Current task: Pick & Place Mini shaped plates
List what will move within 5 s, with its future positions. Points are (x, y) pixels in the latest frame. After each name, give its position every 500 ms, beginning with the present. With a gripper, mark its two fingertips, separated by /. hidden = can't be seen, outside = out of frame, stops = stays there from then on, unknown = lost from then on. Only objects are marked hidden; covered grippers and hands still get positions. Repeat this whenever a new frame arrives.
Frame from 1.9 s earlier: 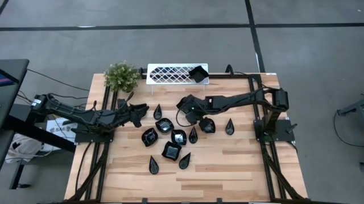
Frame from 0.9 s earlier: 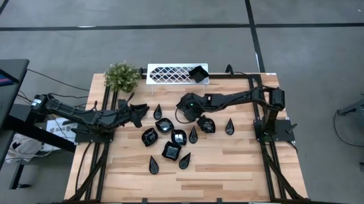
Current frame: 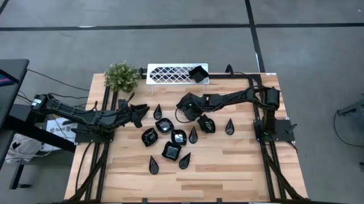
black square mini plate: (185, 105) (185, 105) (185, 104) (185, 104) (182, 103) (181, 97) (193, 72) (199, 68) (197, 72) stops
robot's right gripper: (188, 112)/(186, 109) (188, 112)/(187, 109) (188, 110)/(187, 110) (187, 112)/(186, 112) (183, 110)/(183, 110) (182, 107)/(182, 107) (193, 78)/(193, 78) (200, 75)/(200, 75) (199, 77)/(199, 77) (200, 79)/(199, 76) (202, 71)/(201, 67)

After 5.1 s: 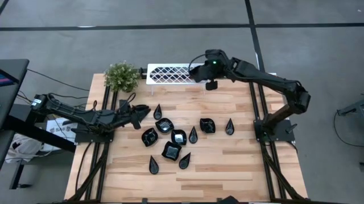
robot's left gripper: (149, 107)/(151, 109) (150, 115)/(152, 117) (152, 119)/(153, 122) (147, 129)/(146, 131) (149, 136)/(148, 138) (152, 150)/(150, 154) (142, 141)/(140, 146) stops
robot's right gripper: (201, 69)/(201, 66) (195, 89)/(195, 85) (181, 114)/(181, 111) (186, 133)/(186, 129) (194, 150)/(194, 146) (184, 158)/(184, 155) (169, 154)/(170, 151) (170, 160)/(170, 157) (168, 161)/(168, 155) (167, 160)/(168, 153) (169, 164)/(170, 158)

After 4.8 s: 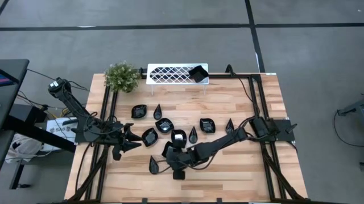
black square mini plate: (171, 151) (171, 150) (170, 152) (169, 155) (169, 141) (175, 104) (188, 73) (201, 60) (205, 61) (204, 65) (200, 64)
robot's left gripper: (142, 140)/(141, 144) (142, 140)/(141, 144) (142, 140)/(141, 145) (142, 140)/(141, 145) (142, 140)/(141, 144) (143, 133)/(142, 137) (149, 118)/(149, 121) (148, 108)/(149, 110) stops
robot's right gripper: (169, 164)/(169, 158) (171, 160)/(172, 155) (171, 161)/(171, 160) (173, 163)/(173, 163) (171, 147)/(171, 147) (174, 110)/(174, 110) (193, 75)/(193, 75) (202, 66)/(202, 66) (205, 77)/(205, 77) (208, 72)/(208, 72) (203, 70)/(203, 69)

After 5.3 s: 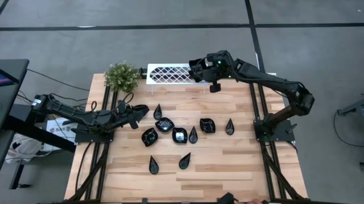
robot's left gripper: (148, 107)/(149, 109) (148, 107)/(149, 109) (149, 109)/(150, 112) (151, 119)/(150, 122) (142, 123)/(138, 127) (148, 126)/(145, 130) (149, 128)/(147, 131) (150, 121)/(149, 124) (152, 113)/(151, 115) (155, 116)/(154, 119) (155, 116)/(154, 119)
robot's right gripper: (202, 73)/(202, 73) (203, 73)/(202, 71) (201, 72)/(202, 69) (191, 100)/(191, 97) (196, 126)/(197, 123) (192, 130)/(193, 128) (203, 135)/(205, 133) (212, 120)/(213, 118) (207, 112)/(209, 110) (206, 111)/(207, 109) (205, 116)/(207, 113)

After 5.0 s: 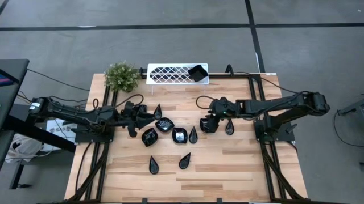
black leaf-shaped mini plate: (208, 126) (208, 126) (208, 126) (208, 126) (207, 126) (206, 127) (204, 129) (200, 127) (196, 124) (195, 120) (202, 117)
robot's right gripper: (205, 116)/(207, 112) (212, 118)/(215, 112) (211, 121)/(214, 116) (208, 125)/(212, 120) (209, 128)/(211, 124) (210, 128)/(212, 126) (208, 126)/(208, 126) (204, 123)/(204, 123) (199, 120)/(199, 120) (196, 115)/(197, 115) (208, 112)/(208, 112)

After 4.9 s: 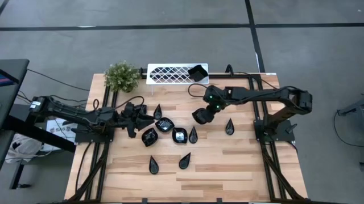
black leaf-shaped mini plate: (201, 116) (205, 118) (206, 119) (206, 119) (206, 119) (206, 119) (206, 119) (206, 119) (206, 119) (206, 120) (206, 124)
robot's right gripper: (205, 112)/(205, 112) (210, 114)/(210, 114) (209, 115)/(210, 114) (209, 116)/(211, 113) (208, 117)/(212, 112) (209, 117)/(212, 113) (209, 116)/(212, 111) (212, 120)/(215, 115) (209, 120)/(212, 115) (209, 122)/(212, 117) (210, 120)/(210, 120)

